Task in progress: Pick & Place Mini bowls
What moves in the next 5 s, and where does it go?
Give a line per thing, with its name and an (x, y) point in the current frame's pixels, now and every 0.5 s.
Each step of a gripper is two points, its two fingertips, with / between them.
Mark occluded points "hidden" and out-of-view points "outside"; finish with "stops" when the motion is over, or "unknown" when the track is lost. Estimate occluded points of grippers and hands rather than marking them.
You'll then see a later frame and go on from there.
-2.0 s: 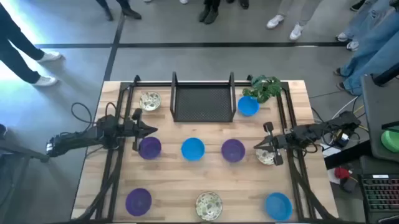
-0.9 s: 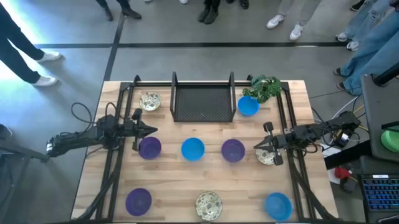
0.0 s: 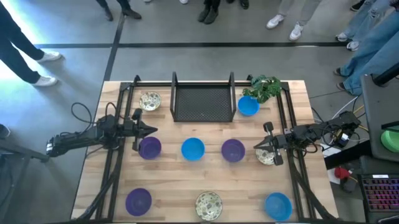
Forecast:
robot's left gripper: (159, 131)/(159, 131) (159, 131)/(159, 131) (159, 131)/(159, 131) (158, 130)/(158, 130) (156, 125)/(156, 125) (155, 113)/(155, 113) (155, 110)/(155, 110) (156, 112)/(156, 112) (153, 112)/(153, 112) (152, 105)/(152, 105) (152, 105)/(152, 105)
robot's right gripper: (254, 148)/(254, 148) (257, 144)/(257, 144) (258, 143)/(258, 143) (257, 139)/(257, 139) (257, 134)/(257, 134) (258, 133)/(258, 133) stops

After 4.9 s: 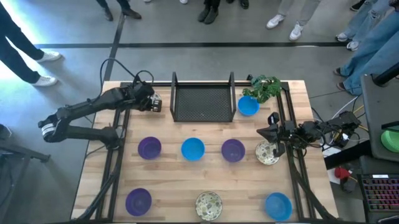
robot's left gripper: (151, 104)/(151, 104) (153, 106)/(153, 106) (151, 106)/(154, 107) (149, 106)/(155, 108) (152, 107)/(157, 111) (152, 108)/(157, 112) (151, 108)/(155, 111) (151, 109)/(155, 113) (153, 110)/(153, 110) stops

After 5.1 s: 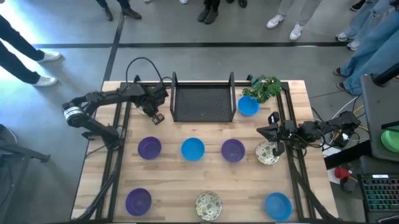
white patterned mini bowl: (148, 105) (145, 99) (142, 90) (148, 79) (161, 78) (175, 78) (183, 82) (190, 86) (190, 88) (188, 90) (187, 91)
robot's left gripper: (152, 112)/(152, 112) (150, 107)/(150, 107) (148, 97)/(148, 98) (155, 87)/(155, 87) (169, 82)/(169, 83) (179, 88)/(179, 88) (187, 93)/(187, 93) (191, 96)/(191, 96) (190, 98)/(190, 98) (188, 102)/(188, 102) (188, 100)/(188, 100)

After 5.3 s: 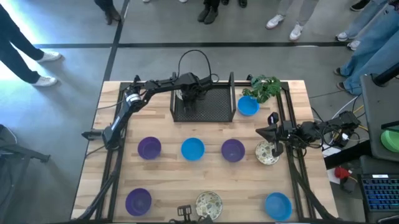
robot's left gripper: (186, 101)/(186, 101) (187, 101)/(187, 102) (188, 100)/(188, 101) (188, 100)/(188, 101) (188, 100)/(188, 101) (188, 99)/(189, 102) (188, 97)/(188, 100) (191, 89)/(192, 93) (195, 80)/(196, 83) (195, 78)/(195, 78) (196, 77)/(196, 77)
robot's right gripper: (256, 131)/(256, 131) (256, 131)/(256, 131) (256, 131)/(256, 131) (256, 131)/(256, 131) (256, 131)/(256, 131) (256, 131)/(256, 131) (256, 131)/(256, 131) (256, 130)/(256, 130) (260, 117)/(260, 117) (269, 111)/(269, 111) (271, 107)/(271, 107)

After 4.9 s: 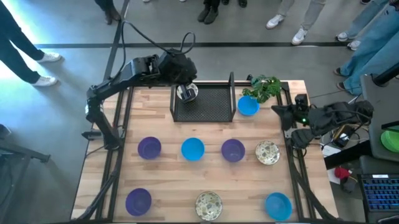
robot's right gripper: (271, 108)/(271, 108) (264, 111)/(264, 111) (259, 110)/(259, 110) (255, 109)/(255, 109) (252, 111)/(252, 111) (250, 115)/(252, 111) (247, 117)/(248, 113) (245, 117)/(246, 113) (246, 116)/(247, 112) (245, 117)/(246, 113) (245, 115)/(245, 115)

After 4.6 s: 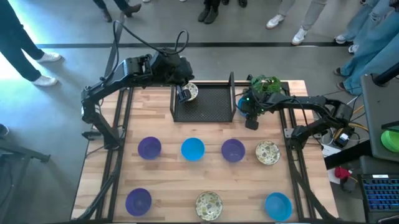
blue mini bowl: (248, 106) (248, 106) (248, 97) (249, 88) (239, 78) (224, 78) (220, 82) (216, 86) (217, 91) stops
robot's right gripper: (245, 117)/(245, 113) (244, 115)/(244, 115) (244, 108)/(244, 108) (245, 97)/(245, 97) (235, 89)/(235, 89) (222, 88)/(222, 88) (214, 89)/(214, 89) (213, 94)/(213, 94) (215, 100)/(215, 100) stops

